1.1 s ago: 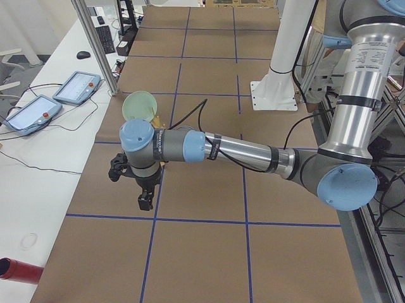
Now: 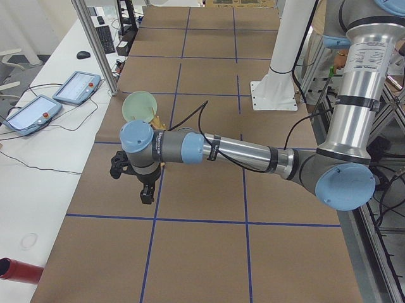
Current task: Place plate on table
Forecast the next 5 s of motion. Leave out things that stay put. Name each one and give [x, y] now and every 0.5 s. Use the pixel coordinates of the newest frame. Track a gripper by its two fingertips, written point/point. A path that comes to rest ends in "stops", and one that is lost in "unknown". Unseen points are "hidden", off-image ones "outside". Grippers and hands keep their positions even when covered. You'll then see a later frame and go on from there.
pale green plate: [140, 107] [139, 109] [138, 110] [138, 110] [139, 110] [145, 106] [163, 101] [180, 96] [193, 103] [205, 112] [210, 116]
black robot gripper: [146, 203]/[149, 198] [133, 148]/[136, 144] [127, 111]/[130, 107] [132, 107]/[135, 104] [135, 103]/[138, 101] [141, 99]/[143, 96] [157, 91]/[159, 89] [174, 84]/[175, 81] [187, 90]/[188, 88] [201, 99]/[201, 97] [188, 113]/[189, 110]

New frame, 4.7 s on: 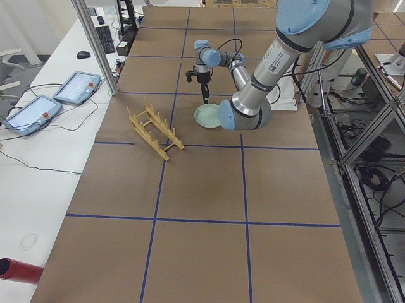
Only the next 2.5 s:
black robot gripper: [206, 103]/[206, 100] [177, 119]/[178, 116] [149, 135]/[150, 131] [139, 156]/[141, 151] [147, 181]/[150, 176] [154, 207]/[158, 202]

